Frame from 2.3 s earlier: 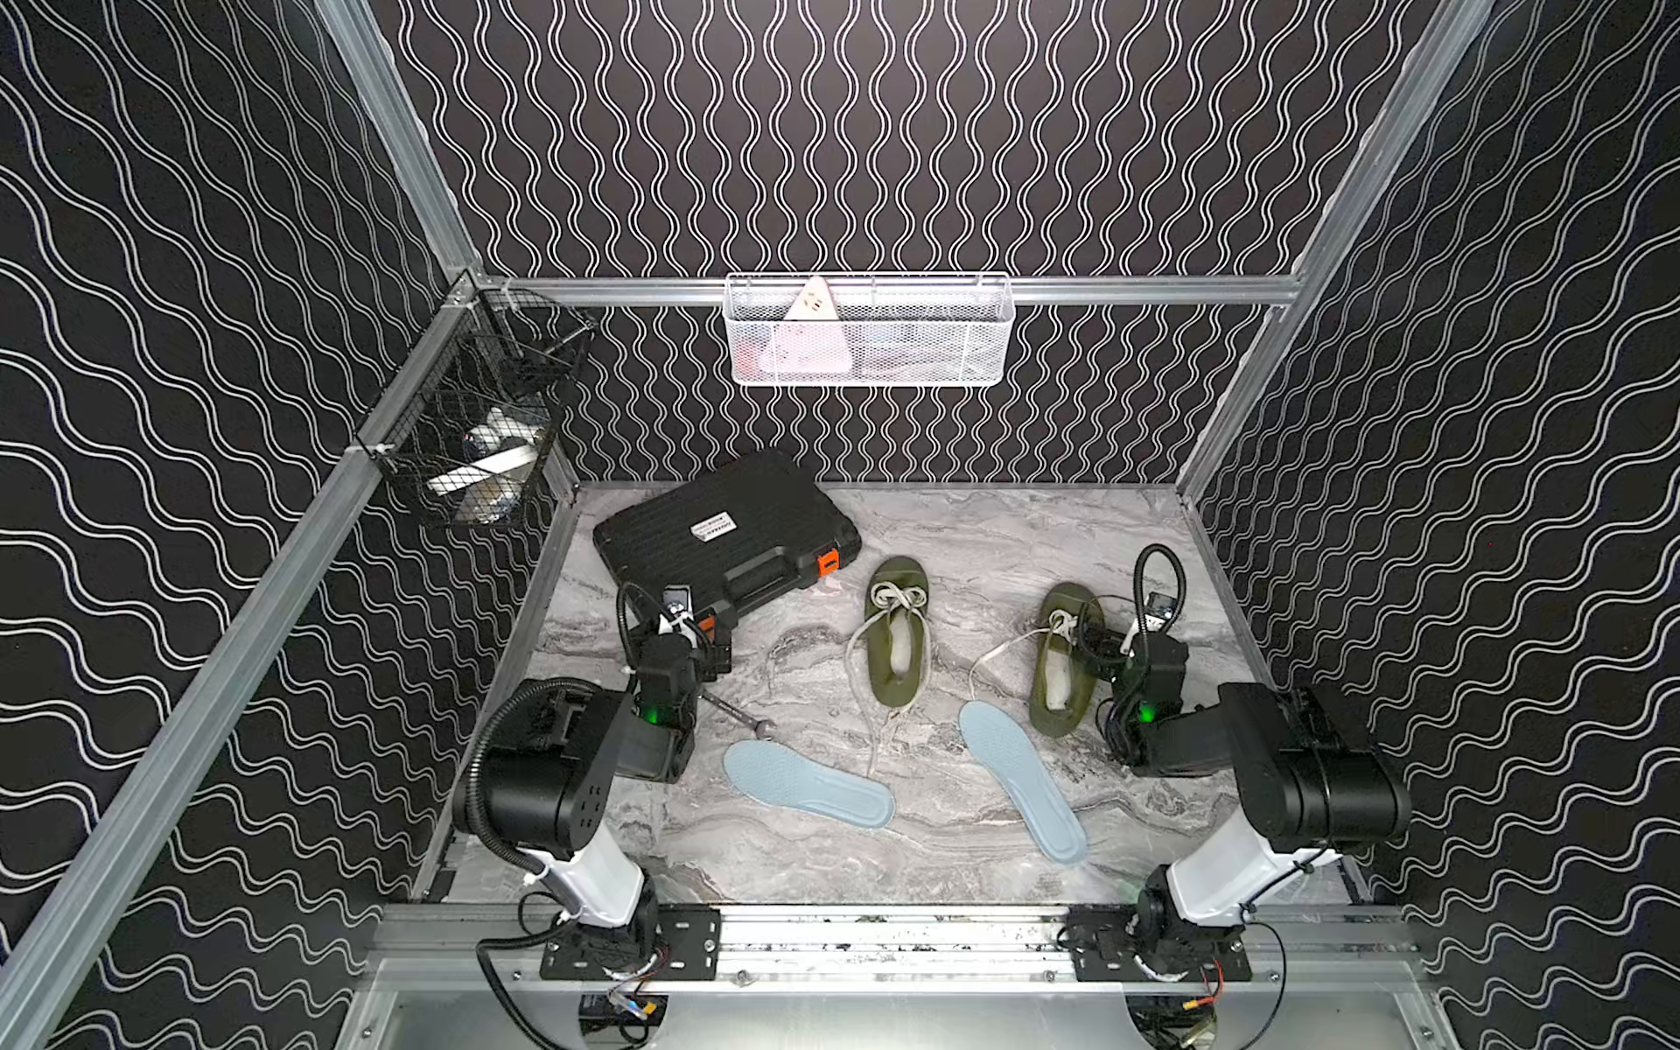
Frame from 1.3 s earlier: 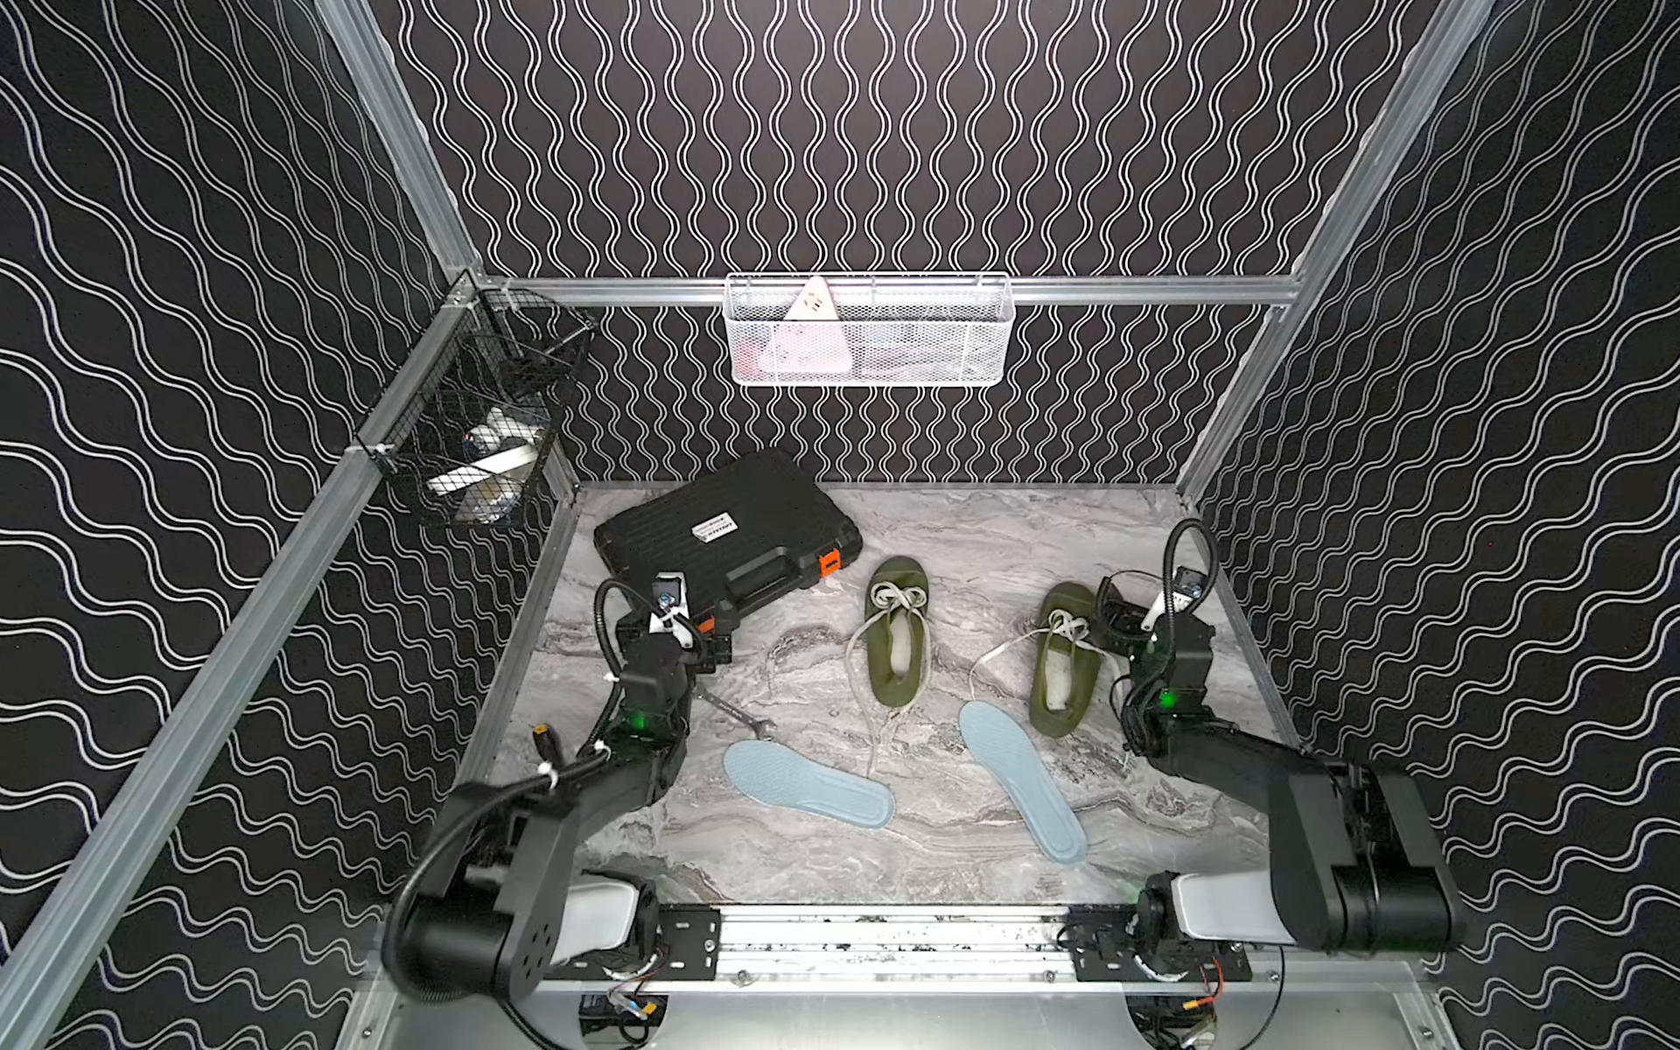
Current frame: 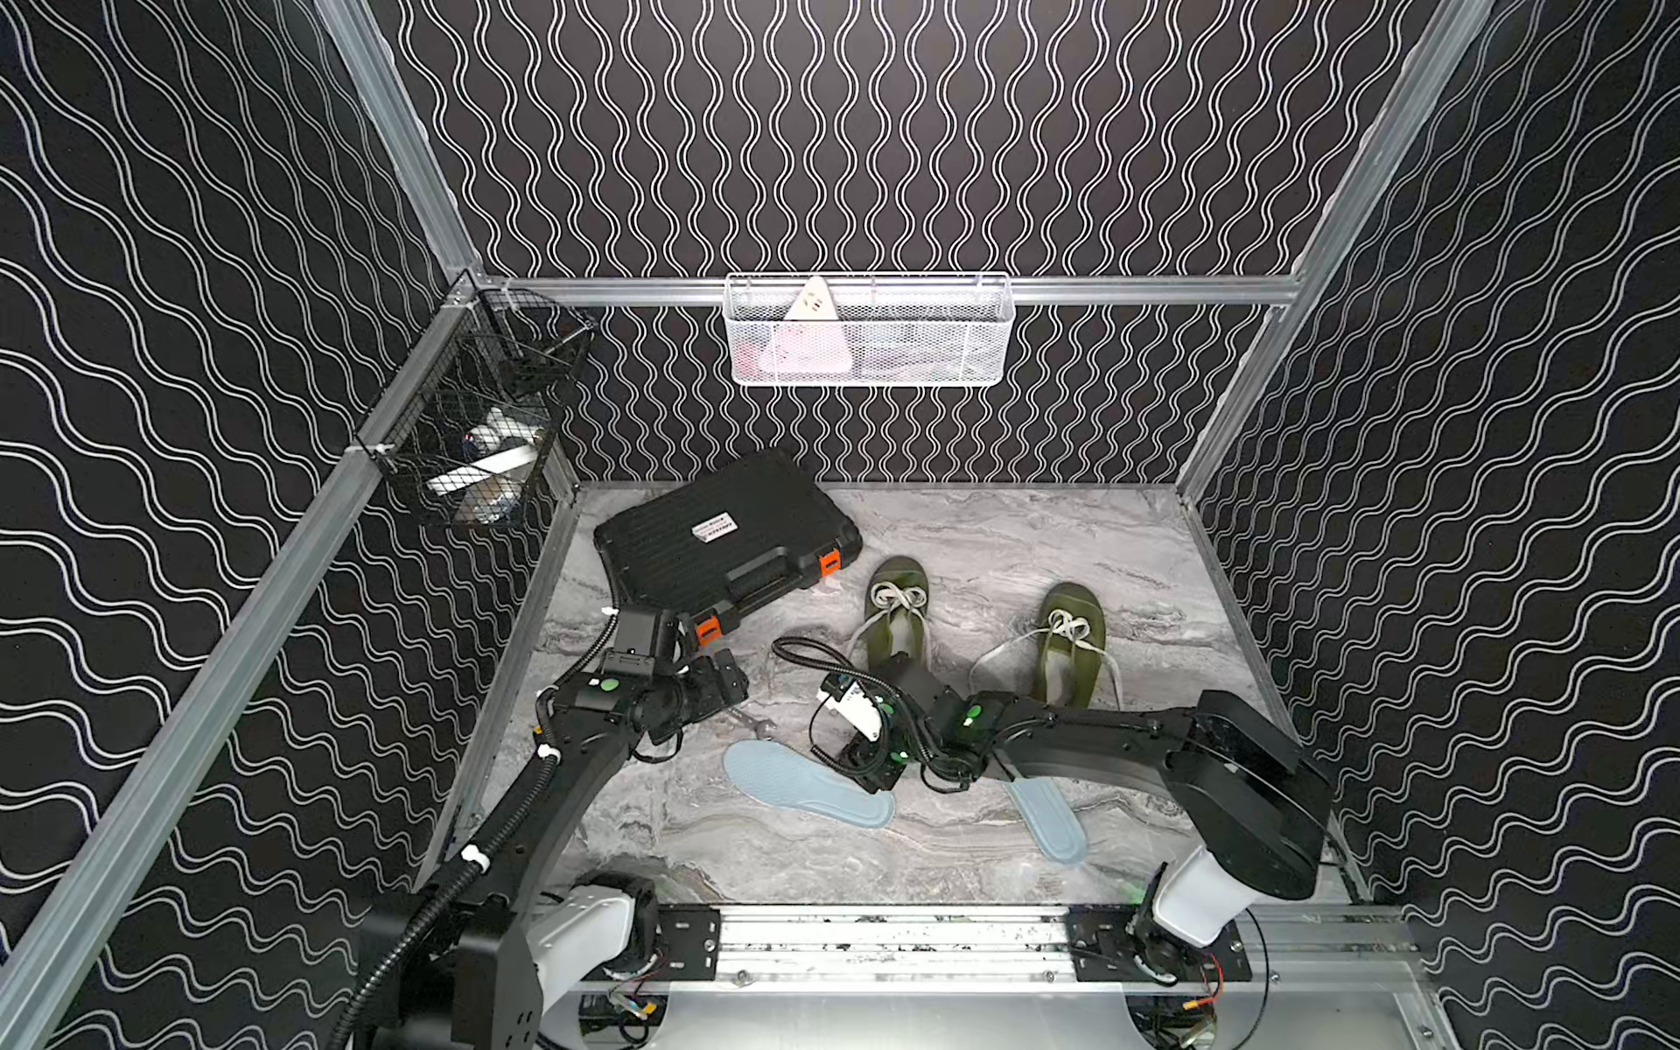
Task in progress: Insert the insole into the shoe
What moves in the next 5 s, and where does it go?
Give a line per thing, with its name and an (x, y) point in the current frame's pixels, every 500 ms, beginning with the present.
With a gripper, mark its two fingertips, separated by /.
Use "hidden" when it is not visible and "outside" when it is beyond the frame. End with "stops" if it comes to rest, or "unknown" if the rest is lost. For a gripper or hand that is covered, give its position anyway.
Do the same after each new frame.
light blue insole: (806, 782) (806, 782) (809, 780) (840, 714) (881, 663) (904, 635) (905, 635) (907, 635) (910, 632) (926, 628) (969, 628)
robot's left gripper: (692, 711)/(747, 682) (689, 717)/(738, 682) (687, 714)/(737, 679) (705, 685)/(746, 651) (818, 642)/(849, 619) (859, 622)/(885, 602) (885, 611)/(887, 610) (891, 605)/(893, 604) (892, 609)/(893, 607) (884, 618)/(906, 593) (850, 576)/(888, 579)
robot's right gripper: (835, 765)/(859, 731) (814, 792)/(831, 756) (824, 772)/(825, 770) (858, 708)/(859, 707) (923, 632)/(924, 632) (916, 634)/(917, 634) (909, 644)/(933, 638) (886, 666)/(930, 645) (891, 658)/(924, 641) (905, 654)/(923, 645) (962, 646)/(983, 642)

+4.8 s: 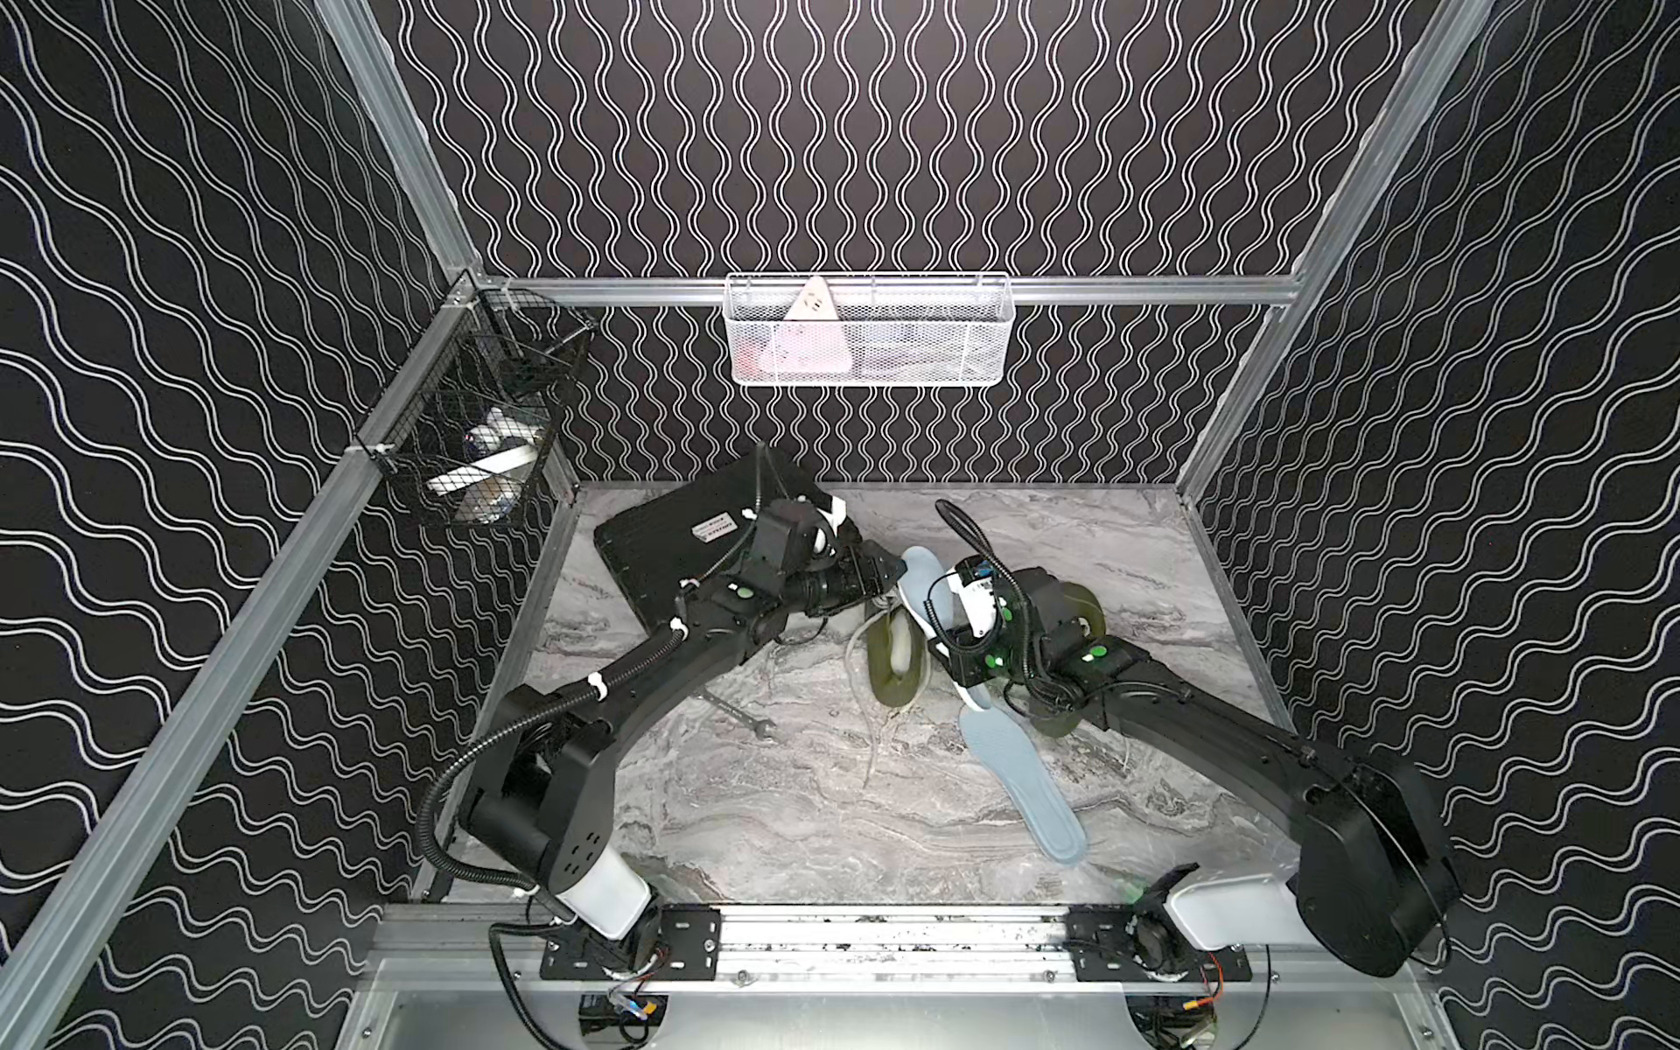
light blue insole: (942, 625) (999, 632) (1007, 635) (1008, 635) (1008, 633) (1011, 633) (1013, 638) stops
olive green shoe: (898, 630) (898, 630) (898, 630) (898, 630) (898, 630) (899, 631) (886, 657) (867, 676) (876, 655) (887, 684) (890, 693)
robot's left gripper: (872, 581)/(904, 567) (847, 588)/(877, 607) (887, 604)/(900, 625) (894, 605)/(903, 633) (899, 597)/(906, 622) (907, 584)/(907, 585) (884, 617)/(885, 618) (865, 638)/(866, 639) (873, 613)/(874, 614) (895, 634)/(896, 634) (886, 653)/(887, 653)
robot's right gripper: (931, 645)/(951, 638) (987, 647)/(1008, 645) (992, 647)/(1012, 647) (992, 645)/(1013, 645) (993, 645)/(1013, 645) (993, 642)/(1013, 642) (996, 649)/(1016, 649) (995, 655)/(1014, 655) (1000, 669)/(1021, 668) (1000, 652)/(1019, 651) (1007, 653)/(1027, 652)

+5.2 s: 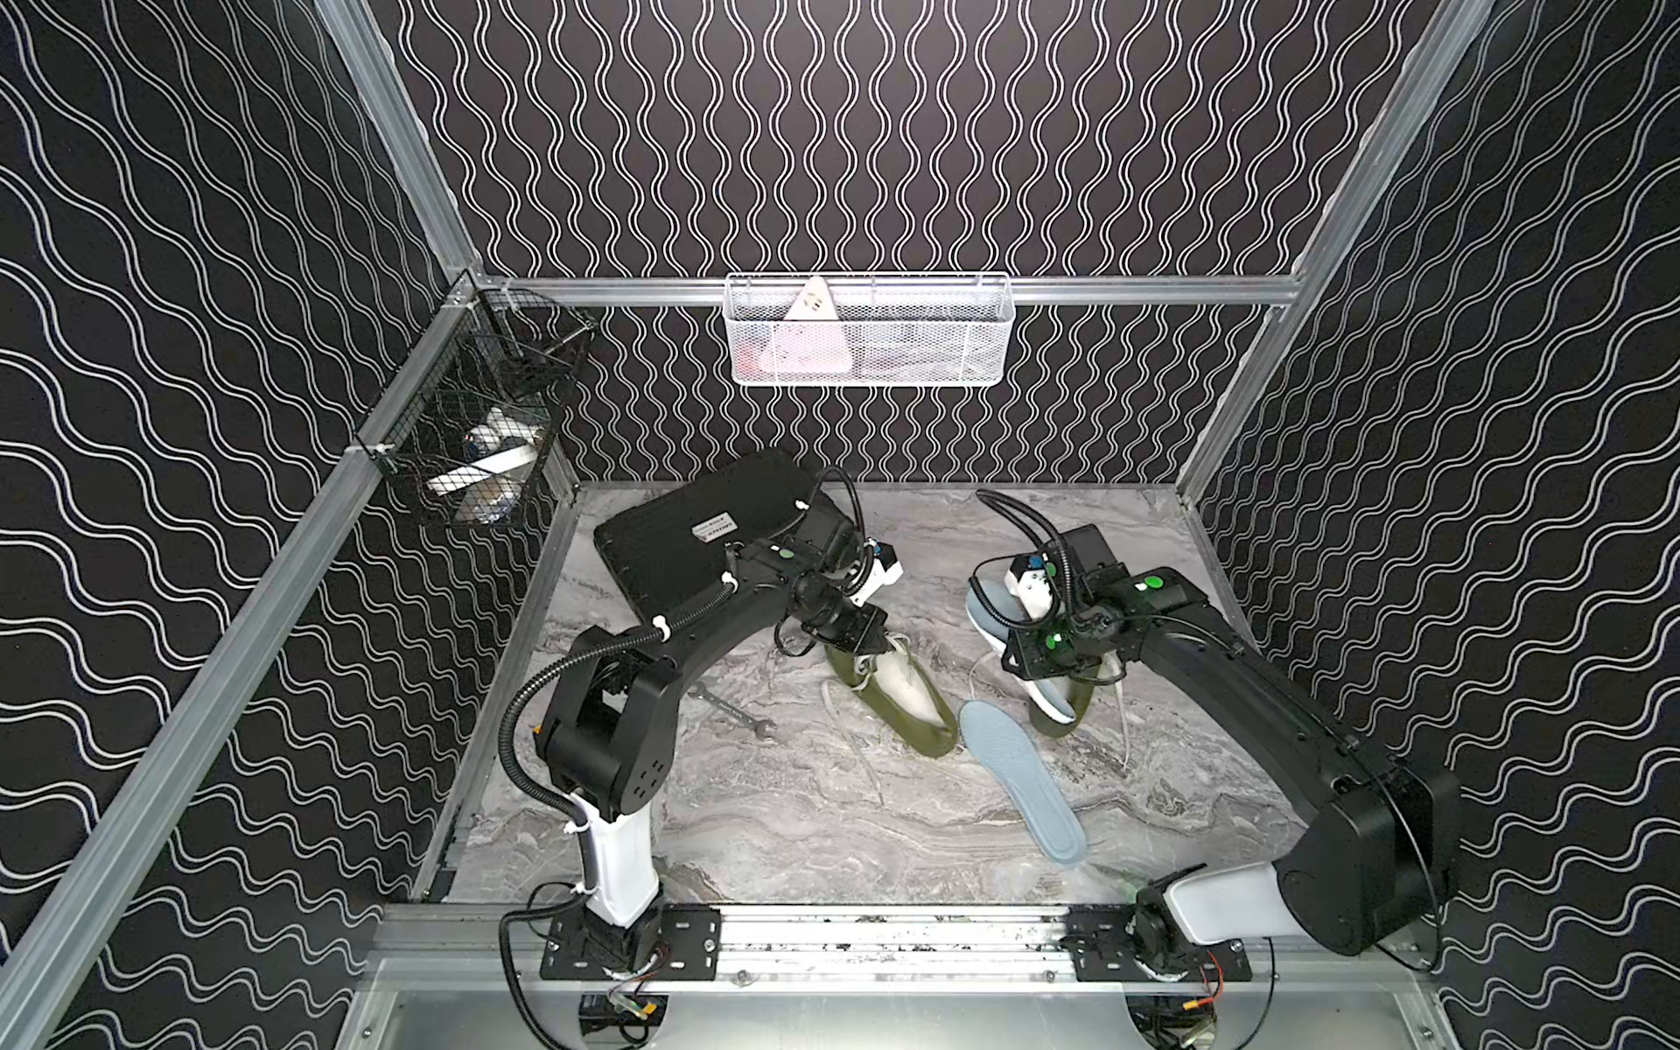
light blue insole: (1018, 648) (990, 690) (974, 704) (962, 709) (954, 708) (950, 702) (941, 697) stops
robot's right gripper: (1003, 665)/(1023, 662) (976, 716)/(994, 704) (969, 752)/(984, 739) (959, 734)/(974, 725) (953, 733)/(964, 723) (968, 721)/(977, 709) (954, 713)/(961, 701) (959, 717)/(965, 703) (963, 707)/(966, 693) (970, 699)/(972, 683) (956, 686)/(957, 671)

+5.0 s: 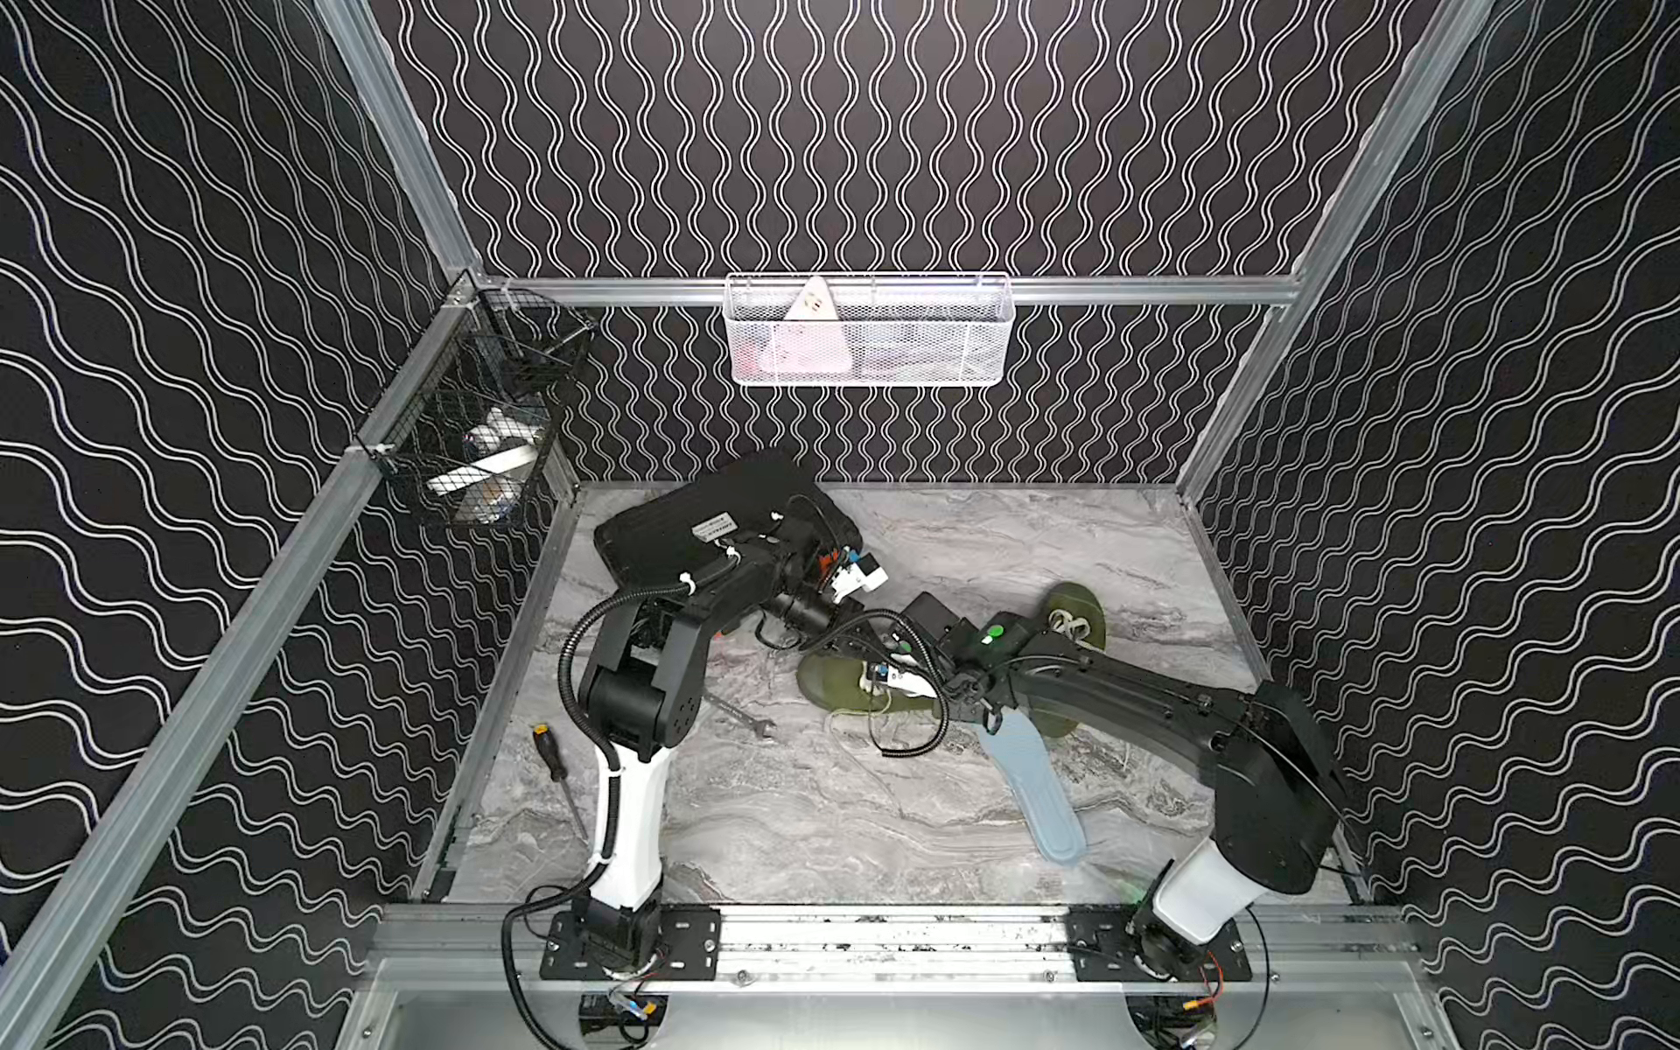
robot's right gripper: (954, 687)/(955, 672) (947, 699)/(948, 685) (927, 702)/(927, 689) (922, 698)/(926, 683) (922, 712)/(930, 698) (912, 714)/(922, 701) (901, 706)/(915, 694) (914, 706)/(929, 697) (915, 710)/(930, 701) (913, 703)/(928, 696) (907, 696)/(924, 687)

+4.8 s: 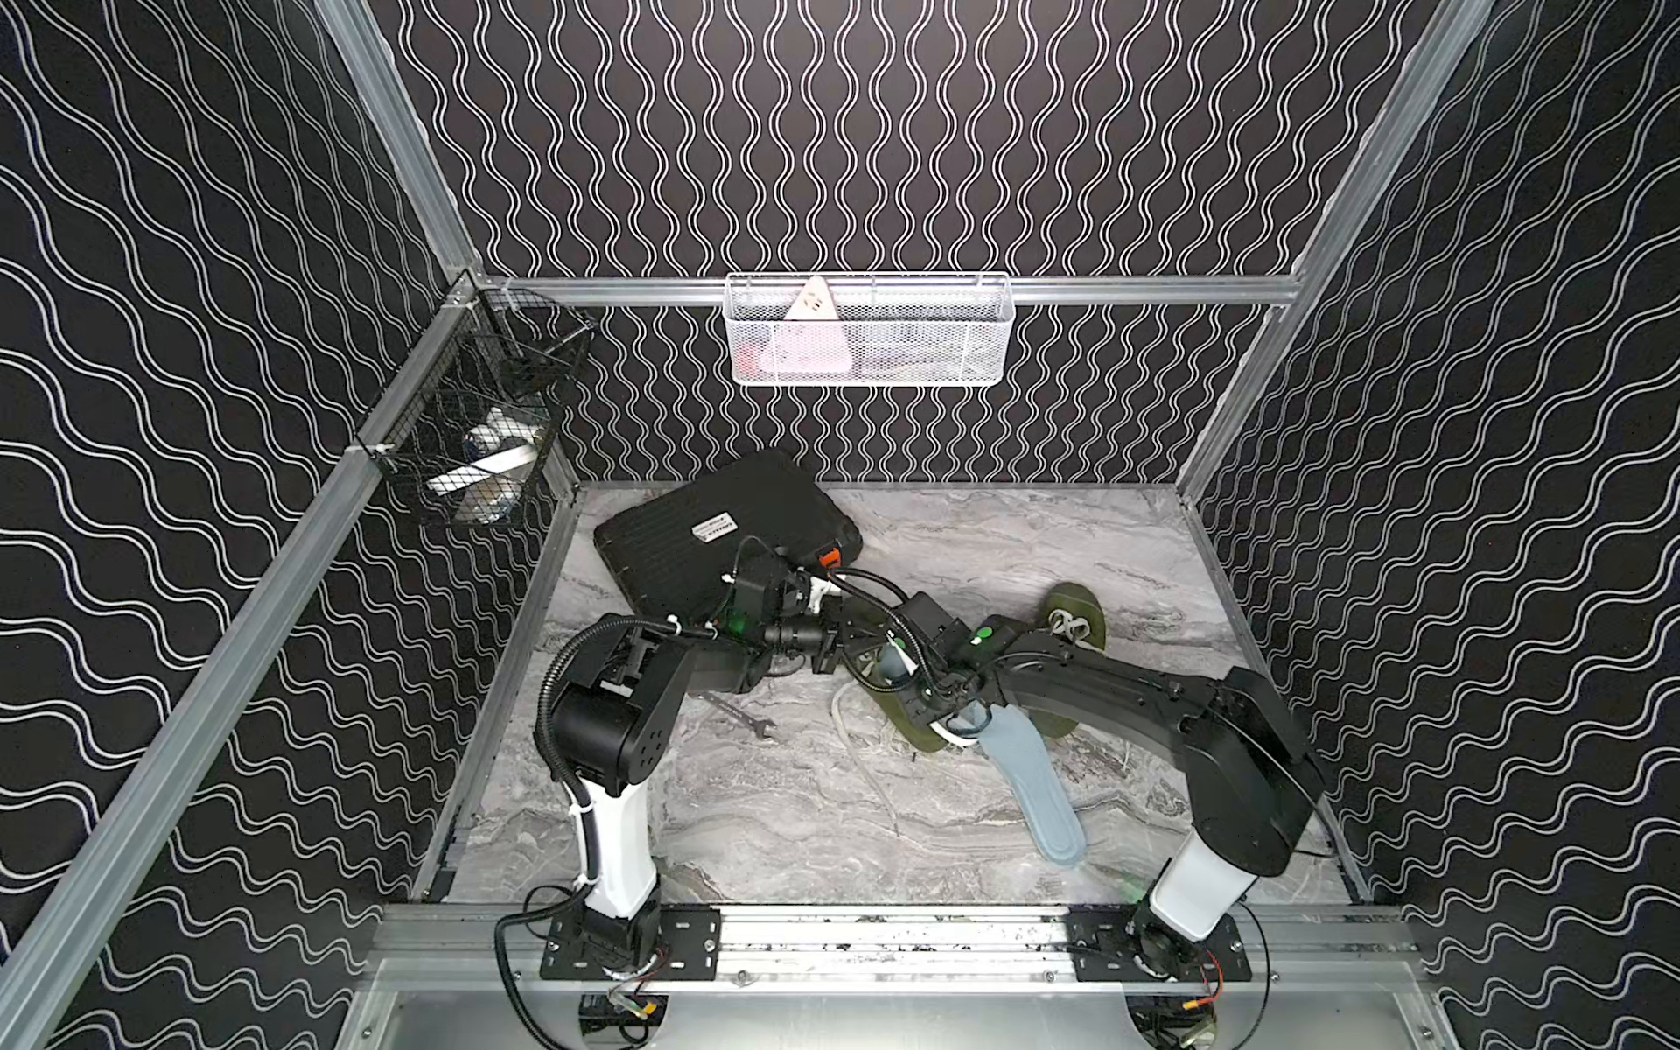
robot's right gripper: (911, 703)/(926, 696) (897, 707)/(936, 686) (907, 728)/(965, 699) (921, 750)/(973, 728) (925, 743)/(958, 731) (943, 725)/(949, 723) (947, 718)/(951, 716) (963, 723)/(969, 718) (949, 711)/(954, 707) (954, 707)/(958, 702) (939, 700)/(942, 695)

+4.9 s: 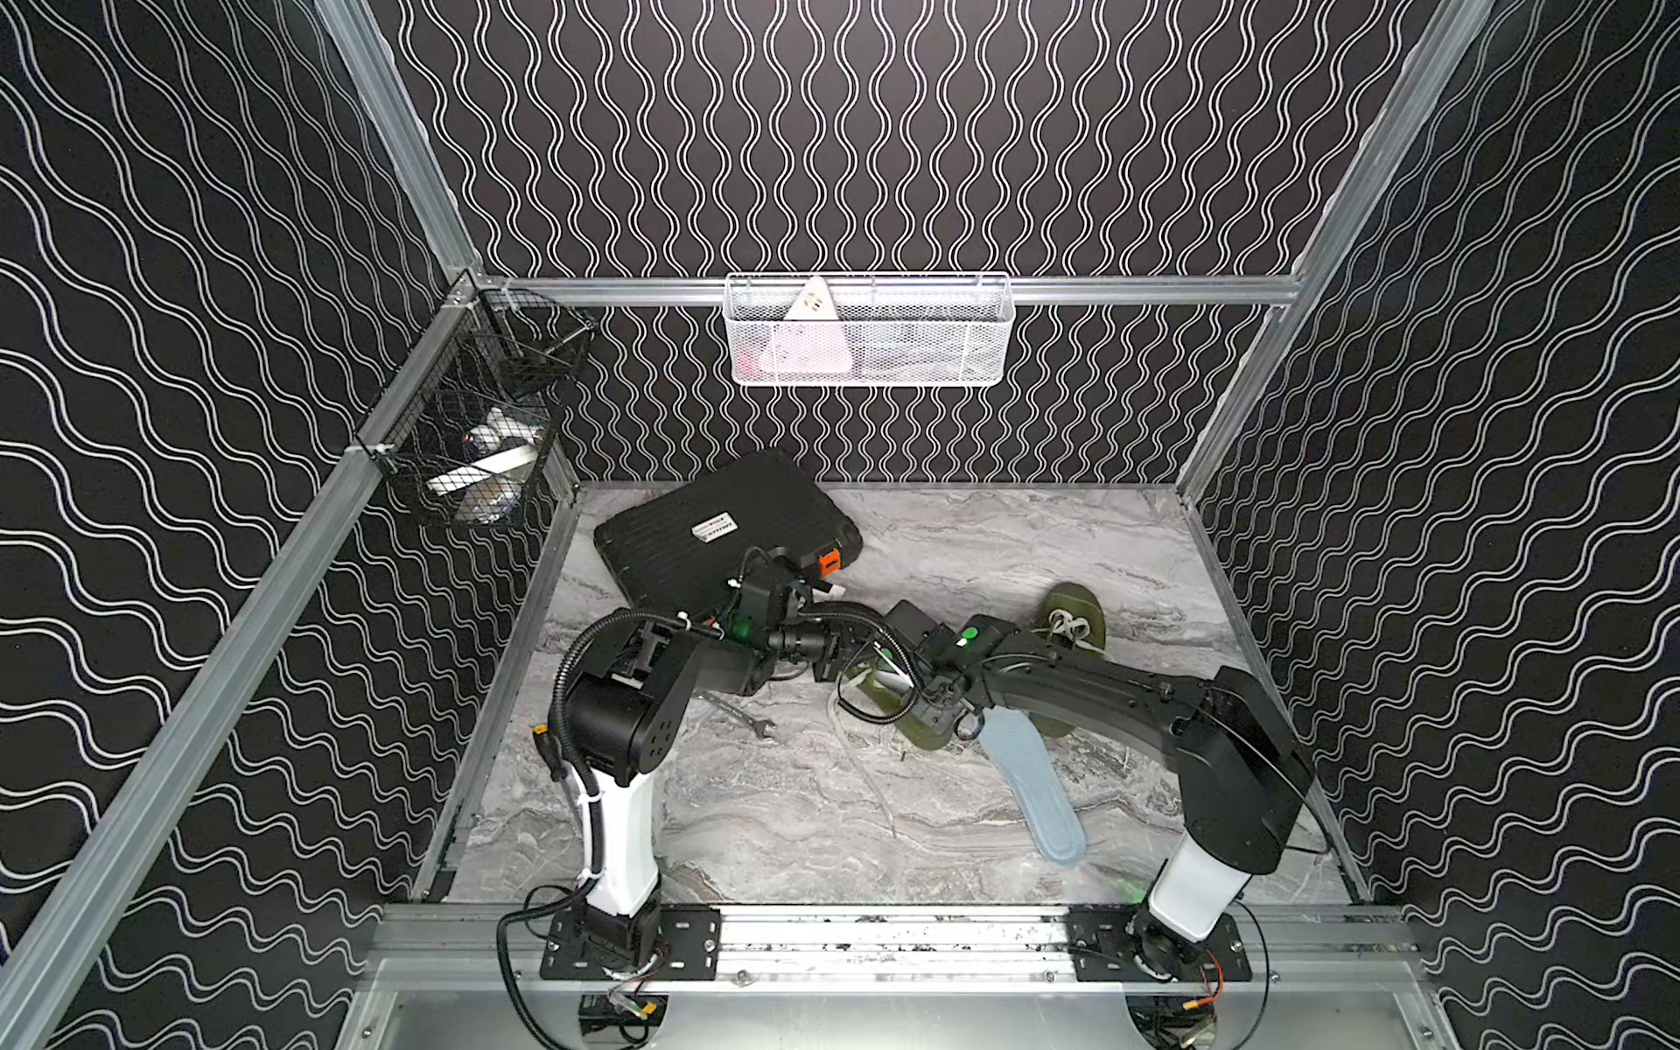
robot's right gripper: (937, 695)/(940, 691) (919, 711)/(936, 691) (918, 731)/(959, 695) (926, 723)/(954, 698) (934, 703)/(937, 700) (928, 704)/(930, 702) (925, 711)/(927, 710) (934, 704)/(935, 703) (928, 709)/(955, 685) (920, 699)/(954, 675) (947, 712)/(951, 710)

